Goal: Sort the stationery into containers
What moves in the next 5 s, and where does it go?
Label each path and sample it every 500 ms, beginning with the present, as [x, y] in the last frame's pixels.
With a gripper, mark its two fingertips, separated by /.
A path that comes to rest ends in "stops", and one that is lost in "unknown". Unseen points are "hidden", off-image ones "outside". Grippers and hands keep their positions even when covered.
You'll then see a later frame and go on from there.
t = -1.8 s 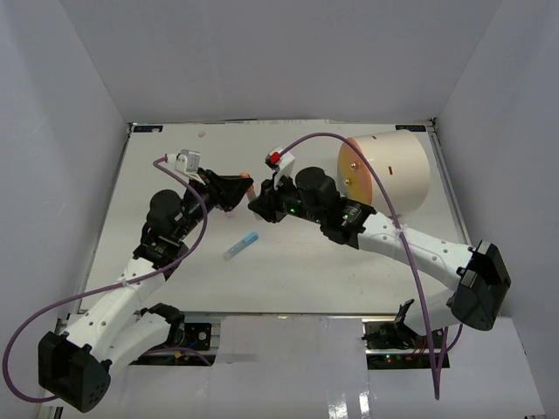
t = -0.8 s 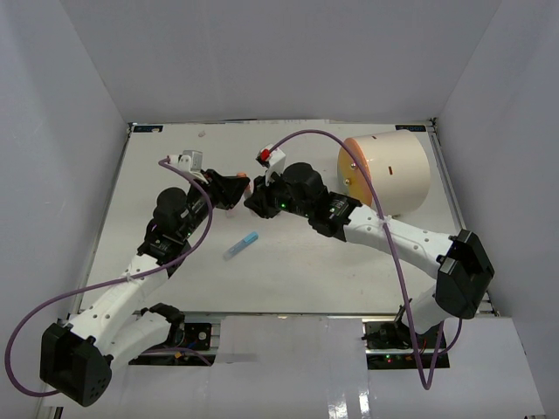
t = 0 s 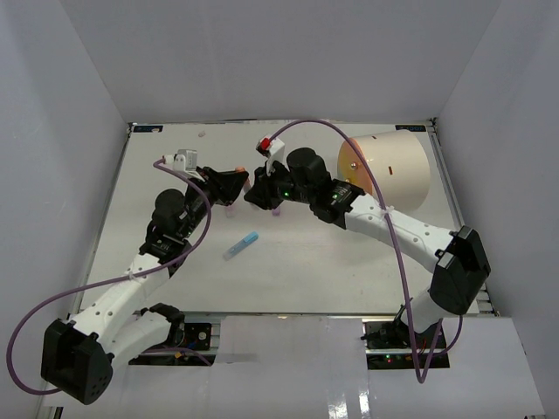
orange-capped highlighter: [247, 186] [248, 184] [249, 182] [254, 178] [262, 172] [270, 184] [288, 208] [301, 227] stops
robot's left gripper: [244, 176]/[249, 176] [245, 175]/[250, 174] [246, 171]/[251, 170] [245, 170]/[251, 168] [251, 159]/[260, 156] [245, 157]/[265, 152] [214, 165]/[239, 160] [204, 208]/[230, 204] [203, 217]/[229, 212] [212, 206]/[237, 198] [216, 212]/[233, 207]
robot's right gripper: [246, 193]/[249, 190] [247, 190]/[251, 188] [248, 186]/[251, 183] [249, 186]/[252, 183] [259, 178]/[262, 176] [262, 181]/[265, 179] [291, 217]/[295, 216] [301, 229]/[311, 228] [293, 211]/[315, 208] [307, 203]/[332, 196] [308, 206]/[332, 198]

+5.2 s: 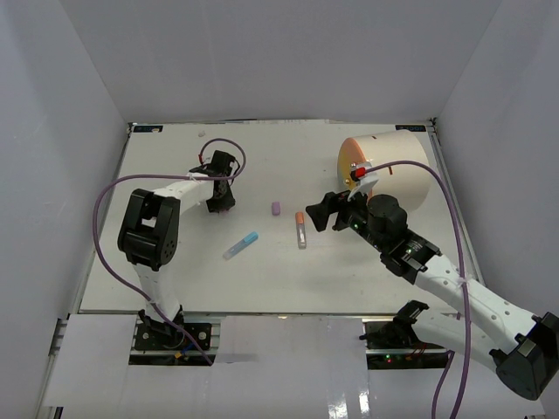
purple highlighter cap: [276, 209] hidden hidden hidden hidden hidden hidden hidden hidden [276, 251] [276, 251]
robot's left gripper: [220, 211]/[228, 208] [220, 207]/[226, 206] [208, 195]/[215, 194] [204, 192]/[211, 191] stops
robot's right gripper: [307, 206]/[332, 198] [287, 205]/[313, 196] [268, 210]/[291, 202] [271, 214]/[284, 209] [274, 213]/[281, 210] [280, 257]/[284, 251] [277, 263]/[286, 248] [281, 258]/[290, 243] [283, 249]/[293, 235] [284, 241]/[295, 228] [269, 240]/[280, 228]

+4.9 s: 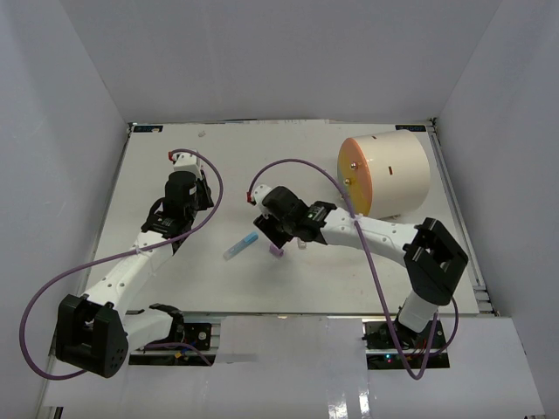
pink-purple highlighter body: [200, 171] [200, 171] [202, 172] [205, 174] [233, 182] [252, 191] [256, 197] stops
purple highlighter cap: [276, 251] [276, 251] [277, 249] [278, 245] hidden [251, 157] [253, 166] [253, 169] stops
robot's left gripper: [202, 190]/[209, 189] [201, 190]/[208, 189] [201, 190]/[208, 189] [203, 188]/[209, 187] [231, 187]/[237, 190] [253, 196]/[256, 202] [255, 201]/[258, 207] stops
robot's right gripper: [273, 237]/[284, 224] [272, 252]/[281, 240] [269, 252]/[276, 244] [272, 247]/[277, 242] [259, 195]/[265, 189] [245, 164]/[249, 157] [247, 165]/[251, 157] [247, 173]/[250, 164] stops

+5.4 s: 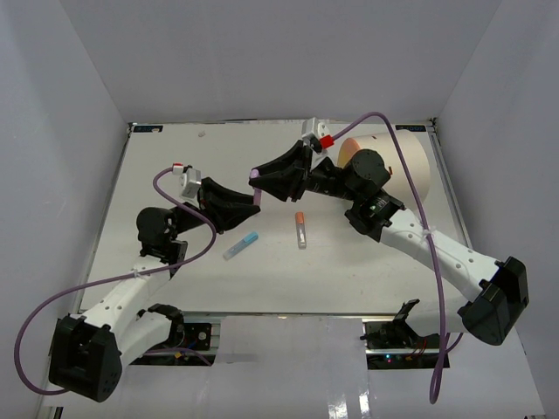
pink-purple highlighter body: [257, 200] [259, 201] [260, 201] [261, 200] [263, 200] [264, 205] [264, 208] [259, 203] [256, 194] [252, 185] [245, 180]
purple highlighter cap: [254, 175] [257, 176] [258, 176] [259, 175] [261, 175] [260, 182] [259, 184] [256, 183] [252, 176] [248, 168] [244, 163]
robot's left gripper: [259, 201]/[260, 207] [261, 201]/[262, 208] [261, 203]/[262, 209] [263, 200]/[264, 206] [266, 200]/[266, 206] [267, 205]/[266, 211] [267, 207]/[266, 213] [263, 204]/[264, 211] [261, 198]/[262, 205] [252, 185]/[255, 191] [245, 182]/[250, 187]
robot's right gripper: [249, 178]/[251, 170] [251, 179]/[252, 170] [254, 180]/[256, 172] [254, 179]/[255, 172] [256, 181]/[257, 173] [256, 187]/[257, 179] [254, 191]/[254, 182] [254, 204]/[254, 195] [256, 218]/[256, 201] [268, 214]/[276, 191] [246, 170]/[263, 151]

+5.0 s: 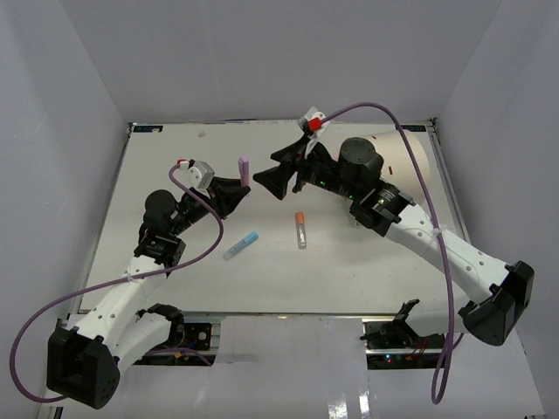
pink-purple highlighter body: [245, 180] [245, 180] [245, 180] [246, 181] [248, 191] [249, 199] [249, 204] [248, 208] stops
robot's left gripper: [245, 182]/[250, 187] [245, 183]/[250, 188] [245, 183]/[250, 188] [246, 184]/[251, 189] [247, 192]/[252, 197] [248, 201]/[252, 205] [247, 207]/[252, 211] stops
robot's right gripper: [253, 175]/[270, 155] [227, 164]/[247, 146] [233, 160]/[243, 152] [234, 161]/[239, 157] [238, 172]/[243, 168] [240, 182]/[245, 179] [237, 190]/[242, 187] stops

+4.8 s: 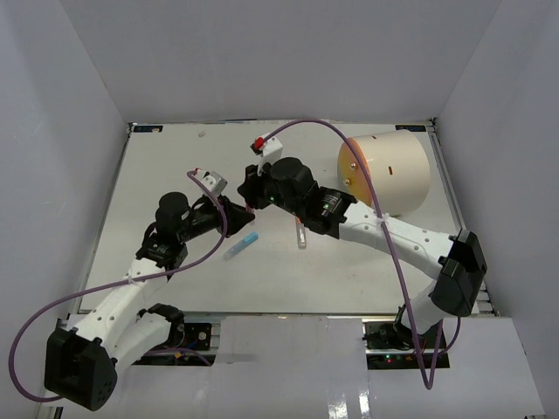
pink-purple highlighter body: [250, 208] [251, 208] [251, 204] [250, 196] [247, 189] [253, 193] [255, 210] [257, 215] stops
purple highlighter cap: hidden hidden hidden hidden [245, 175] [252, 180] [255, 195] [260, 202] stops
robot's left gripper: [249, 210]/[253, 213] [252, 210]/[256, 214] [251, 205]/[255, 209] [248, 200]/[252, 203] [246, 197]/[251, 199] [252, 205]/[257, 206] [253, 218]/[258, 217] [242, 213]/[262, 212] [195, 188]/[221, 184] [174, 185]/[201, 177] [172, 184]/[200, 176]
robot's right gripper: [240, 191]/[245, 188] [241, 191]/[247, 188] [239, 186]/[246, 182] [233, 190]/[256, 177] [291, 183]/[324, 174] [314, 213]/[343, 203] [311, 221]/[338, 210] [313, 222]/[338, 210] [317, 203]/[331, 191] [331, 197]/[340, 186] [335, 200]/[343, 190]

